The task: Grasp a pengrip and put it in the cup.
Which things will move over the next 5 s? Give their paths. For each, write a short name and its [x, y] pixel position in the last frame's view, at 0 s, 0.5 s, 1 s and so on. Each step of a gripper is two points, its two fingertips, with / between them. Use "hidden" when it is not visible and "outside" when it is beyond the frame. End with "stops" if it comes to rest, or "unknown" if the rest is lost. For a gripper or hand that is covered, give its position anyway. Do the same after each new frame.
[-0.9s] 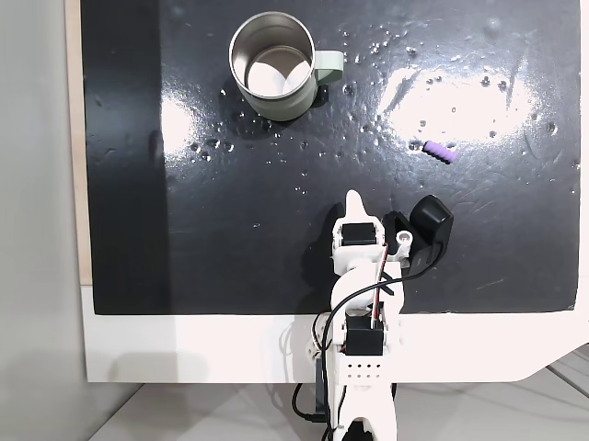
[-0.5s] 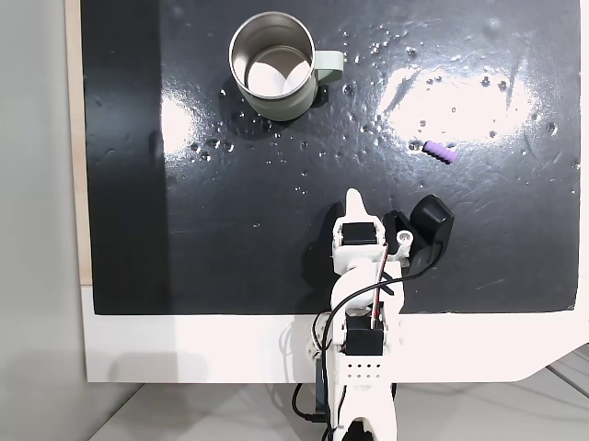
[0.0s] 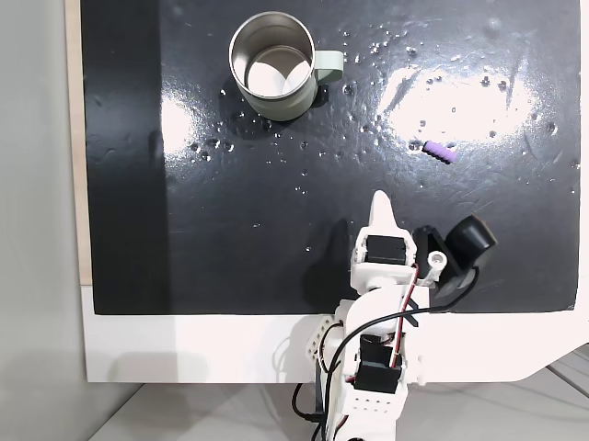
purple pen grip: [440, 152] [440, 152] [440, 152] [440, 152] [440, 152] [440, 151] [441, 151] [443, 148] [452, 144] [426, 117] [302, 93]
gripper: [385, 193]/[385, 193] [461, 183]/[462, 181] [466, 163]/[477, 145] [437, 173]/[446, 153] [436, 166]/[446, 143] [440, 163]/[448, 140] [443, 165]/[451, 142] [448, 156]/[452, 145] [455, 151]/[455, 150] [433, 118]/[434, 116] [310, 96]/[310, 94]

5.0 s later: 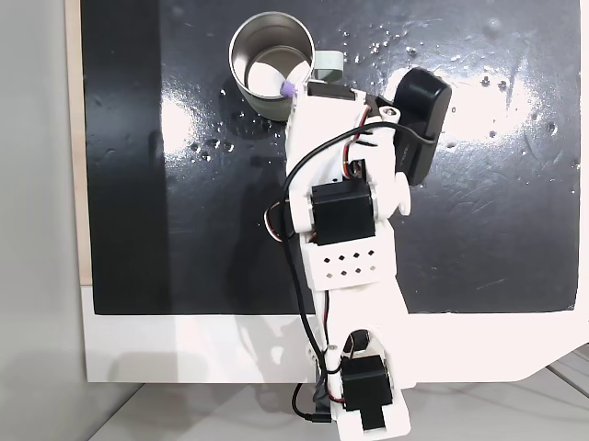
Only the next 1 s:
purple pen grip: [302, 93] [269, 62] hidden
gripper: [310, 96]/[310, 94] [276, 69]/[277, 67] [262, 64]/[263, 58]

